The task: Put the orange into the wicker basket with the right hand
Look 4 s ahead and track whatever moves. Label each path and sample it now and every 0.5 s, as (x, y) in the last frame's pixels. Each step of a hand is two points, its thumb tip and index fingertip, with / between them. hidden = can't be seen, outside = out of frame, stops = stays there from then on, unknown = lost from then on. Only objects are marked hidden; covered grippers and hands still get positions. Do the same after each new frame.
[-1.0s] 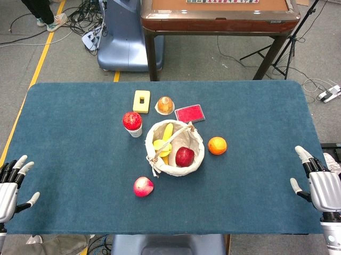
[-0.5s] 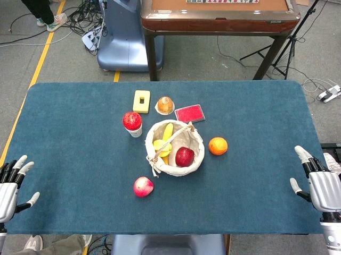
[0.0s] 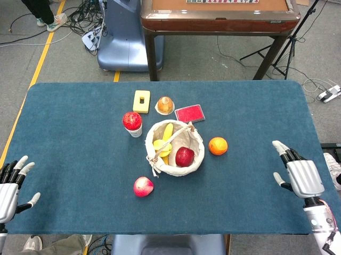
orange: (218, 146) (218, 146) (218, 146) (218, 146) (220, 147) (213, 151) (189, 157) (175, 160) (175, 160)
left robot hand: (39, 194)/(34, 164) (37, 194)/(32, 164) (36, 195)/(31, 165) (35, 196)/(29, 165) (35, 196)/(29, 165) (35, 196)/(30, 165) (33, 196)/(27, 166) (33, 195)/(27, 165) (37, 193)/(32, 163)
right robot hand: (275, 174)/(274, 142) (246, 163)/(238, 132) (229, 158)/(220, 129) (221, 156)/(213, 131) (221, 156)/(214, 136) (215, 163)/(207, 138) (203, 167)/(193, 137) (229, 165)/(223, 135) (271, 170)/(273, 138)

